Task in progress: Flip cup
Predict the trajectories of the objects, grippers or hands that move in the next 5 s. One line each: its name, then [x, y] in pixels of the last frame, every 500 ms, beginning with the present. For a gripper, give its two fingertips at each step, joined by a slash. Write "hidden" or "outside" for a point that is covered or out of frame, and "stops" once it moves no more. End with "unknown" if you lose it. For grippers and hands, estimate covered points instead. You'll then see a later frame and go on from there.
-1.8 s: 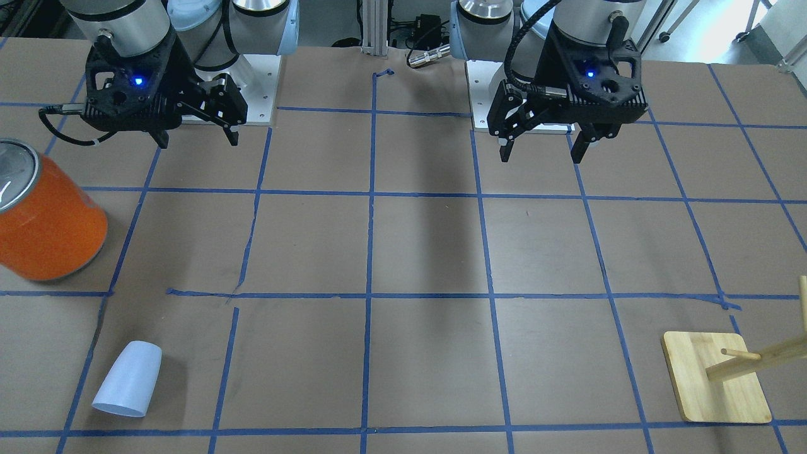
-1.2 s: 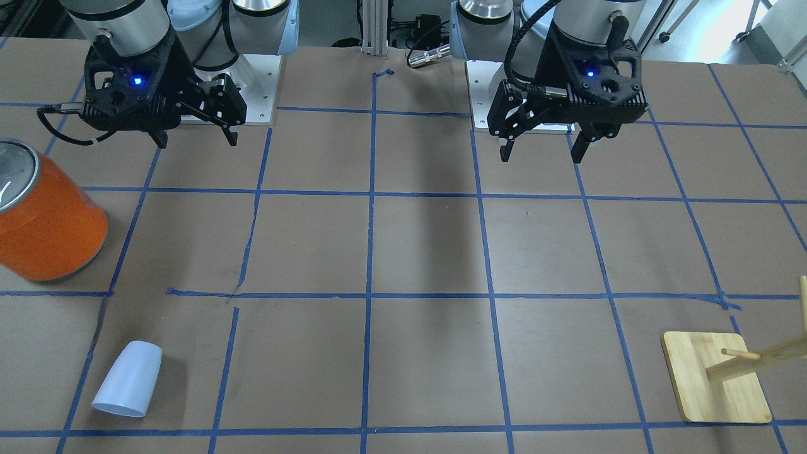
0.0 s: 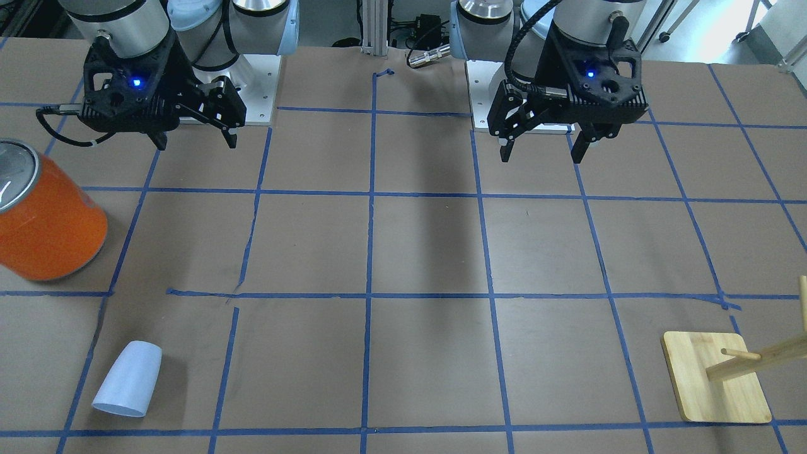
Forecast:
light blue cup: [129, 380] [129, 380] [129, 380] [129, 380] [129, 380] [129, 380] [135, 382] [162, 390] [245, 381] [318, 361] [371, 333]
robot's right gripper: [231, 144]/[167, 145] [194, 174]/[131, 171] [157, 260]/[97, 253] [163, 321]/[108, 314] [161, 354]/[110, 346] [160, 373]/[111, 364] [158, 378]/[118, 372] [178, 372]/[133, 378] [294, 349]/[254, 374] [362, 329]/[346, 366] [405, 307]/[403, 342]

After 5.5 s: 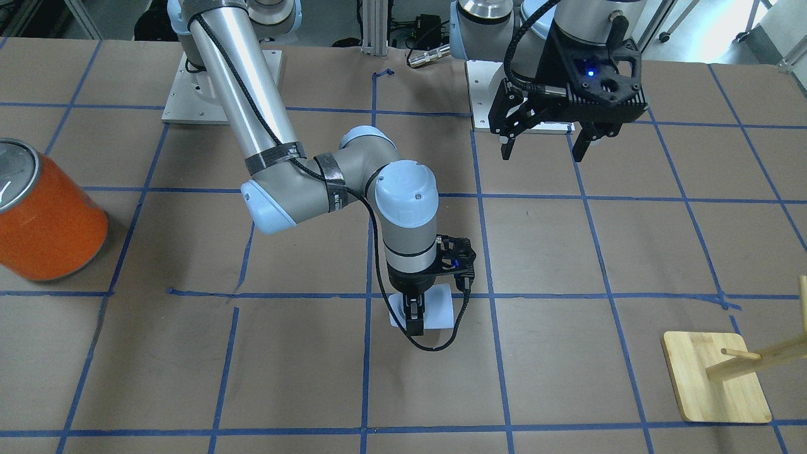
robot's left gripper: [572, 160]/[508, 158] [571, 160]/[507, 158] [571, 160]/[506, 158] [570, 160]/[506, 158] [567, 157]/[503, 155] [564, 176]/[507, 168] [546, 231]/[505, 213] [509, 274]/[480, 258] [489, 298]/[466, 285] [462, 301]/[444, 289] [448, 297]/[430, 288]
robot's right gripper: [414, 295]/[415, 329] [412, 291]/[417, 324] [416, 287]/[421, 320] [419, 278]/[424, 319] [372, 258]/[355, 299] [260, 234]/[203, 255] [213, 195]/[146, 193] [233, 158]/[169, 158] [225, 152]/[161, 151] [214, 157]/[150, 154] [211, 157]/[148, 152]

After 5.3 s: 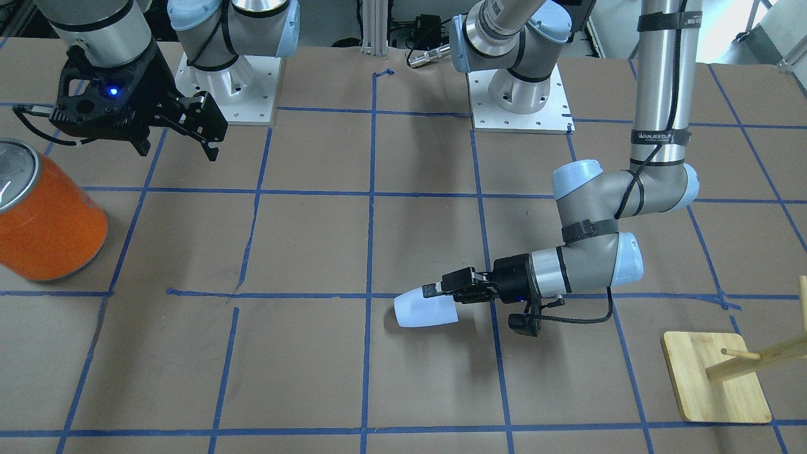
light blue cup: [426, 306] [422, 304] [463, 313] [509, 323] [541, 334] [555, 344] [570, 354] stops
robot's left gripper: [436, 297]/[424, 290] [427, 294]/[426, 294] [435, 294]/[434, 293] [498, 309]/[496, 309] [542, 322]/[540, 322] [558, 335]/[555, 334] [558, 338]/[555, 338] [573, 338]/[545, 333] [597, 309]/[541, 300] [611, 226]/[547, 219] [616, 169]/[550, 165]

